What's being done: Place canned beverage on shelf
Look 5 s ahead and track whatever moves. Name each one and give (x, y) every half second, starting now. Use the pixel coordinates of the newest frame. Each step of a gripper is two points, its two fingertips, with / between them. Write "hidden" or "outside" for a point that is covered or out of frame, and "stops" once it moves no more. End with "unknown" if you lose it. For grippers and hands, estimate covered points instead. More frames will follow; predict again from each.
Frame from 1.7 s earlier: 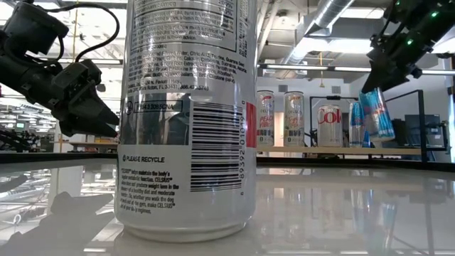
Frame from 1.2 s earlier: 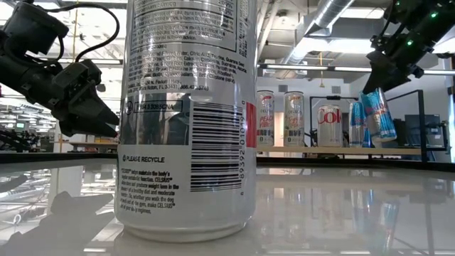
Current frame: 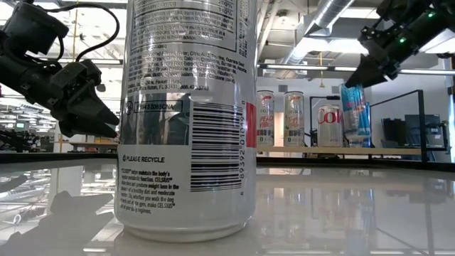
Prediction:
blue Red Bull can: (355, 111) (357, 114) (357, 115) (356, 117) (354, 118) (353, 119) (353, 119) (353, 119) (353, 119) (354, 119) (362, 118)
robot's right gripper: (345, 85)/(351, 88) (346, 86)/(352, 90) (347, 89)/(352, 91) (348, 91)/(353, 93) (348, 90)/(353, 93) (345, 58)/(354, 66) (352, 71)/(365, 77) (343, 86)/(358, 86) (342, 92)/(355, 90) (343, 95)/(358, 92) (346, 101)/(362, 99)

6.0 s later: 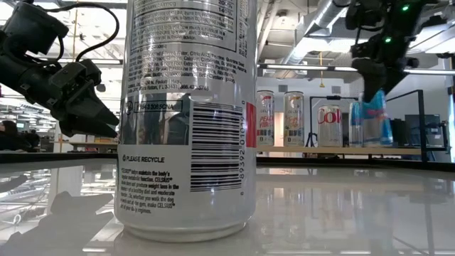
robot's left gripper: (116, 134)/(117, 123) (116, 134)/(117, 123) (116, 134)/(117, 123) (116, 134)/(117, 123) (116, 134)/(117, 123) (130, 85)/(117, 60) (131, 90)/(118, 70) (131, 88)/(115, 70) (123, 87)/(98, 69) (121, 84)/(93, 66) (121, 82)/(93, 62)
robot's right gripper: (366, 101)/(378, 98) (369, 100)/(382, 98) (372, 104)/(386, 101) (371, 104)/(387, 101) (370, 87)/(385, 86) (347, 33)/(349, 52) outside outside outside outside outside

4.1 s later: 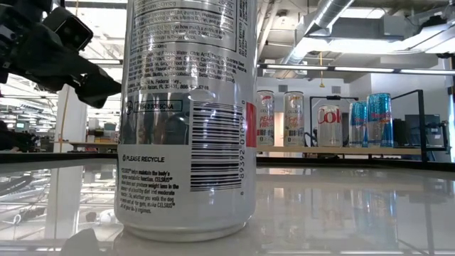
silver Diet Coke can: hidden hidden hidden hidden hidden hidden (407, 113) (388, 105) (380, 100) (374, 97) (351, 105)
robot's left gripper: (121, 86)/(95, 68) (122, 82)/(93, 64) (121, 82)/(94, 62) (118, 91)/(91, 70) (118, 91)/(91, 70) (118, 92)/(91, 71) (118, 92)/(92, 72) (117, 95)/(91, 75) stops
robot's right gripper: outside outside outside outside outside outside (441, 78)/(386, 82) (422, 73)/(366, 75) (417, 56)/(361, 61) (408, 54)/(351, 57) (399, 53)/(343, 55)

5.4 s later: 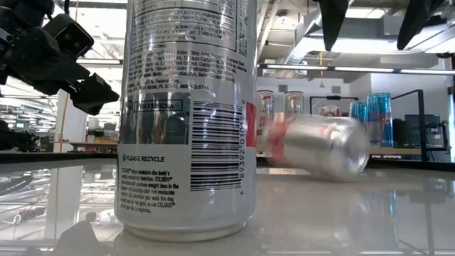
silver Diet Coke can: (318, 145) (324, 147) (330, 150) (335, 147) (333, 123) (331, 99) (314, 116) (284, 132) (274, 129) (270, 130) (270, 130)
robot's left gripper: (116, 95)/(89, 75) (116, 95)/(89, 74) (115, 99)/(87, 79) (115, 99)/(88, 79) (115, 100)/(88, 80) (116, 102)/(90, 83) stops
robot's right gripper: (398, 52)/(330, 53) (313, 60)/(328, 74) (299, 107)/(322, 115) (303, 153)/(328, 155) (297, 137)/(315, 138) (304, 86)/(320, 98) (292, 102)/(306, 109) (262, 118)/(282, 124) (254, 110)/(276, 114) (250, 66)/(273, 76) (257, 66)/(279, 84)

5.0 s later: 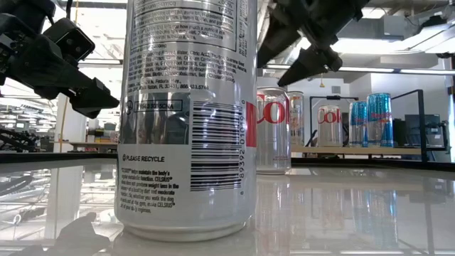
silver Diet Coke can: (270, 130) (270, 130) (274, 129) (295, 120) (330, 104) (341, 117) (345, 117) (348, 119) stops
robot's right gripper: (257, 66)/(279, 84) (252, 90)/(278, 100) (257, 95)/(279, 103) (281, 83)/(297, 89) (316, 75)/(332, 76) (326, 93)/(341, 95) (330, 94)/(346, 95) (332, 98)/(351, 98) (332, 99)/(352, 98) (329, 92)/(348, 91) (329, 71)/(341, 77)

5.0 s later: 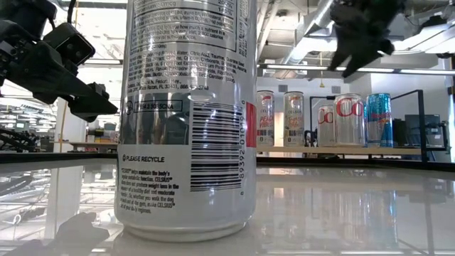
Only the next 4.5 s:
robot's left gripper: (115, 109)/(90, 91) (118, 102)/(94, 83) (117, 104)/(93, 86) (117, 104)/(93, 86) (117, 104)/(93, 86) (117, 104)/(93, 86) (116, 106)/(93, 87) (117, 105)/(93, 86) (115, 107)/(91, 88) (116, 103)/(92, 81)
robot's right gripper: (329, 71)/(341, 77) (348, 98)/(349, 98) (354, 105)/(354, 105) (353, 108)/(353, 108) (347, 108)/(347, 108) (339, 81)/(339, 81) (436, 12)/(437, 12) outside outside outside

